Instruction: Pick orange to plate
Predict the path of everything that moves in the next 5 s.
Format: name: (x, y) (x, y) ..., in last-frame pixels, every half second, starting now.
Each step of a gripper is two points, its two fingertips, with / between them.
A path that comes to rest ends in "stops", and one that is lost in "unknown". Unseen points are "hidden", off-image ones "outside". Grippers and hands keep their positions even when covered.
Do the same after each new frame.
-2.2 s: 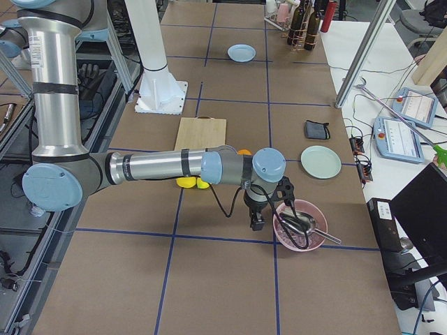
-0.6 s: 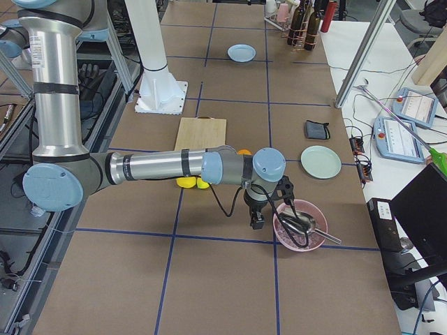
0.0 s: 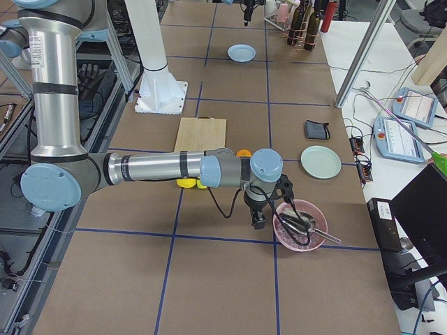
light blue plate: (242, 53) (242, 53) (242, 53) (242, 53) (241, 54) (241, 56) (241, 67) (242, 84) (242, 101) stops
robot's left gripper: (248, 22)/(244, 27) (243, 34)/(241, 39) (241, 40)/(240, 45) (241, 44)/(240, 49) (241, 48)/(240, 51) (240, 50)/(240, 50) (246, 57)/(246, 57) (241, 84)/(241, 84) (239, 93)/(239, 93) (239, 88)/(240, 89) (242, 82)/(244, 83)
robot's right gripper: (248, 200)/(255, 223) (247, 198)/(254, 221) (246, 197)/(253, 220) (246, 198)/(252, 220) (246, 198)/(252, 221) (247, 196)/(254, 219) (247, 196)/(254, 219) (246, 198)/(253, 220) (246, 196)/(254, 218) (246, 189)/(256, 209) (248, 168)/(254, 186)

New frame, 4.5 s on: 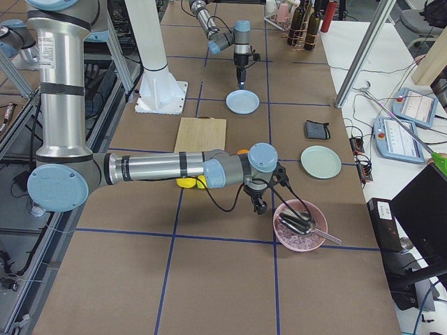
orange fruit: (244, 157) (244, 157) (244, 157) (244, 157) (244, 157) (244, 157) (244, 156) (244, 138) (241, 114) (240, 102) (241, 100)
robot's left gripper: (239, 88)/(240, 90) (242, 82)/(244, 83) (243, 80)/(245, 81) (243, 80)/(245, 81) (243, 80)/(245, 81) (243, 80)/(245, 81) (243, 79)/(245, 81) (242, 78)/(244, 79) (242, 75)/(244, 76) (243, 63)/(245, 63) (244, 59)/(246, 59)
robot's right gripper: (246, 190)/(256, 210) (248, 170)/(255, 187) (241, 149)/(244, 166) (240, 142)/(242, 157) (242, 145)/(244, 160) (242, 149)/(243, 164) (244, 152)/(245, 165) (245, 143)/(246, 155) (242, 108)/(241, 120) (240, 96)/(237, 105) (242, 95)/(239, 104)

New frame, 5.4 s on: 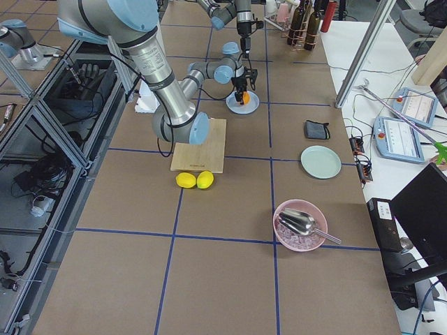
robot's left gripper: (244, 59)/(246, 59) (244, 59)/(246, 60) (244, 58)/(246, 59) (245, 48)/(245, 49) (253, 26)/(249, 30) outside/(252, 4) outside outside outside outside outside
robot's right gripper: (245, 96)/(242, 105) (245, 97)/(242, 107) (247, 89)/(244, 101) (253, 97)/(250, 111) (267, 139)/(268, 158) (266, 201)/(272, 224) (266, 212)/(273, 237) (265, 209)/(271, 234) (265, 203)/(271, 227) (264, 201)/(270, 224) (263, 200)/(269, 222)

